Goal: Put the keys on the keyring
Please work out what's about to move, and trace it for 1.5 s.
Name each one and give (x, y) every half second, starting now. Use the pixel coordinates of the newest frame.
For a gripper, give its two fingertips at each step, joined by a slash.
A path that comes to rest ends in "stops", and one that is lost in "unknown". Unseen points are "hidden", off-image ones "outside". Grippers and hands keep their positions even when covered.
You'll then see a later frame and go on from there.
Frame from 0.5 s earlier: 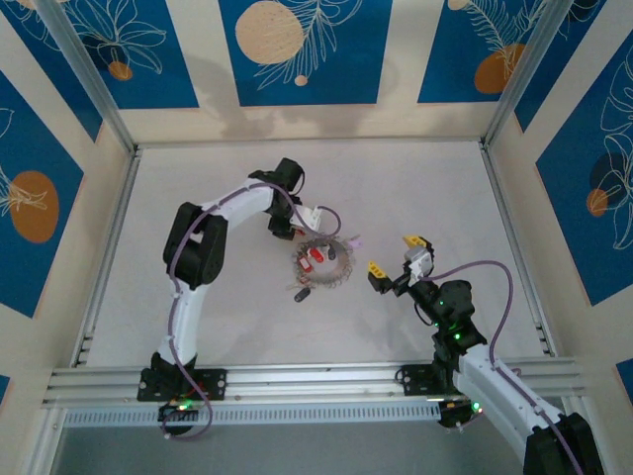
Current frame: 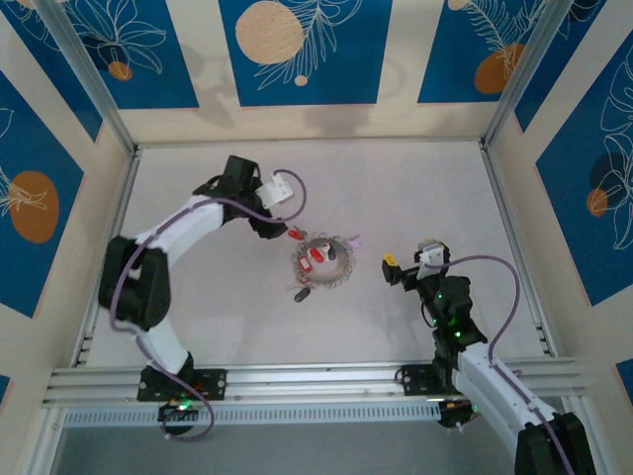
robot's left gripper: (270, 197)/(285, 226) (222, 228)/(252, 247) (208, 229)/(240, 241) (197, 224)/(231, 231)
robot's right gripper: (389, 252)/(424, 241) (387, 251)/(421, 244) (402, 232)/(436, 229) (400, 219)/(433, 217)

